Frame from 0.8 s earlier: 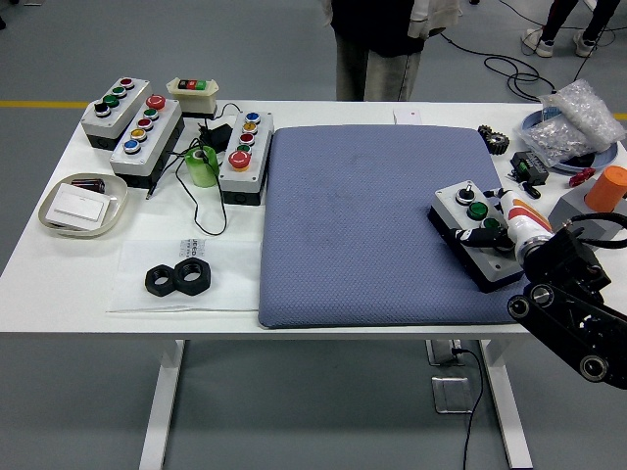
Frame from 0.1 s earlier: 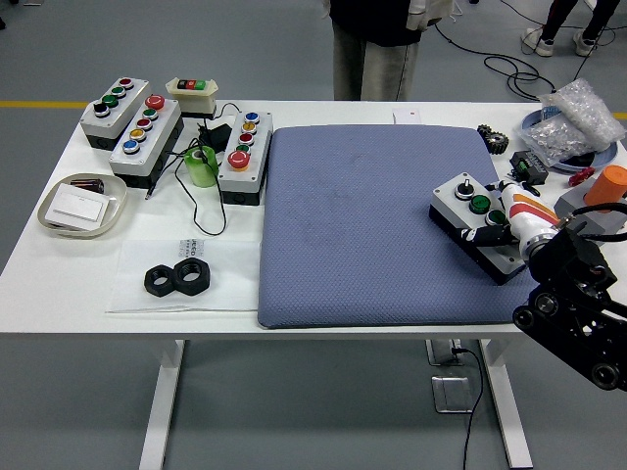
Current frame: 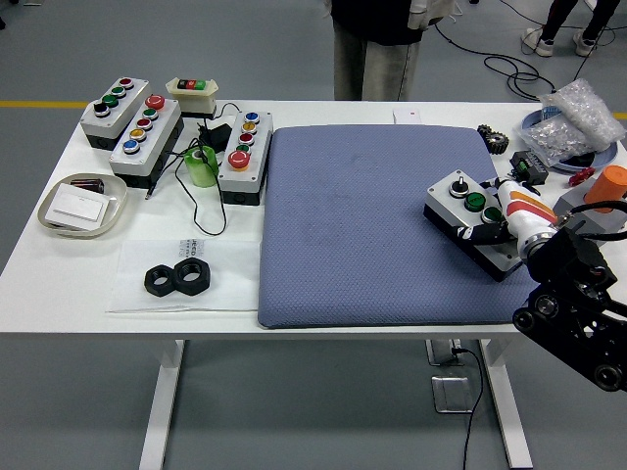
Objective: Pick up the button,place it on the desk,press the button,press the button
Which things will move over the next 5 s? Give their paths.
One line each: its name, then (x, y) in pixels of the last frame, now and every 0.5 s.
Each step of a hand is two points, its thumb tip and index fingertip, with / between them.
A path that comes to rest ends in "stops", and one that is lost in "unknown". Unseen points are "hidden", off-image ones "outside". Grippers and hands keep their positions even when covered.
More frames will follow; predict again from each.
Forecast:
grey four-button control box: (478, 224) (424, 236) (378, 250) (376, 258) (377, 261) stops
robot hand: (456, 232)/(480, 184) (412, 253)/(413, 197) (372, 274)/(354, 213) (370, 282)/(348, 223) (381, 288)/(347, 224) (385, 285)/(346, 216) (391, 265)/(360, 183) (415, 251)/(393, 186) (432, 261)/(416, 241) stops

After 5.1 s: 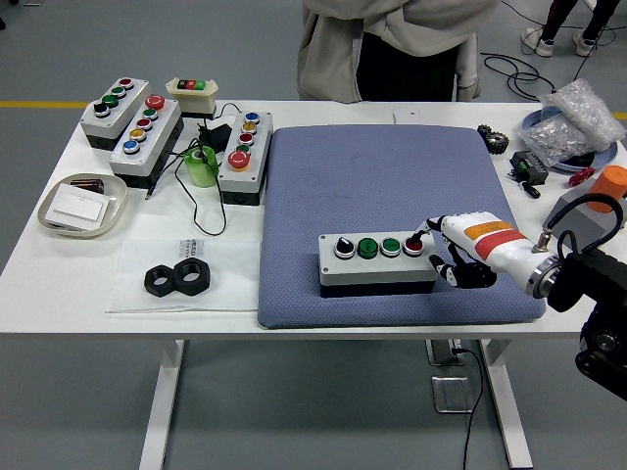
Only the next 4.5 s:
grey four-button control box: (378, 263) (377, 264) (375, 263) (376, 263) (376, 265) (375, 266) (377, 263) (377, 263) (376, 256) (442, 240)
robot hand: (429, 258)/(411, 241) (428, 261)/(411, 242) (423, 258)/(404, 241) (407, 256)/(388, 240) (404, 266)/(386, 245) (404, 269)/(386, 247) (417, 250)/(389, 217) (497, 157)/(505, 68) (555, 154)/(577, 96) (589, 157)/(614, 111)
human hand: outside outside outside outside outside outside outside outside (395, 227)/(408, 272) (465, 215)/(449, 255)

